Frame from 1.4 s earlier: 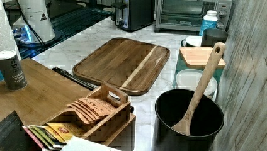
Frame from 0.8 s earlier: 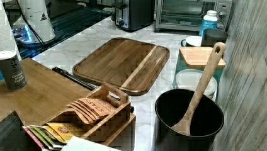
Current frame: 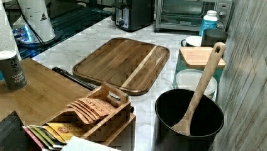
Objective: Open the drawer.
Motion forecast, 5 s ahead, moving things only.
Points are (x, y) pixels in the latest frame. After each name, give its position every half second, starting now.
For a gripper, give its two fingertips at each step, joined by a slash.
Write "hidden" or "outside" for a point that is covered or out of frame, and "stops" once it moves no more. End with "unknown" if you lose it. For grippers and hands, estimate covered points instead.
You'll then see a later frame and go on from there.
wooden drawer with black handle: (53, 103) (53, 103) (53, 103) (53, 103) (53, 103) (53, 103) (53, 103) (55, 102) (59, 100) (62, 99) (82, 89)
black robot gripper: outside outside (84, 46)/(115, 40) (83, 59)/(112, 51) (81, 80)/(108, 71) (84, 85)/(110, 78) (87, 91)/(112, 86) (89, 92)/(114, 87) (91, 90)/(116, 85) (93, 88)/(118, 83) (109, 77)/(130, 74)

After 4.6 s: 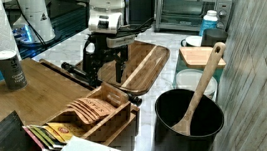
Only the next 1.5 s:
wooden drawer with black handle: (63, 98) (87, 86) (103, 79) (105, 77)
black robot gripper: (93, 88)/(118, 82) (112, 75)/(133, 72) (125, 66)/(143, 65) (127, 63)/(144, 63)

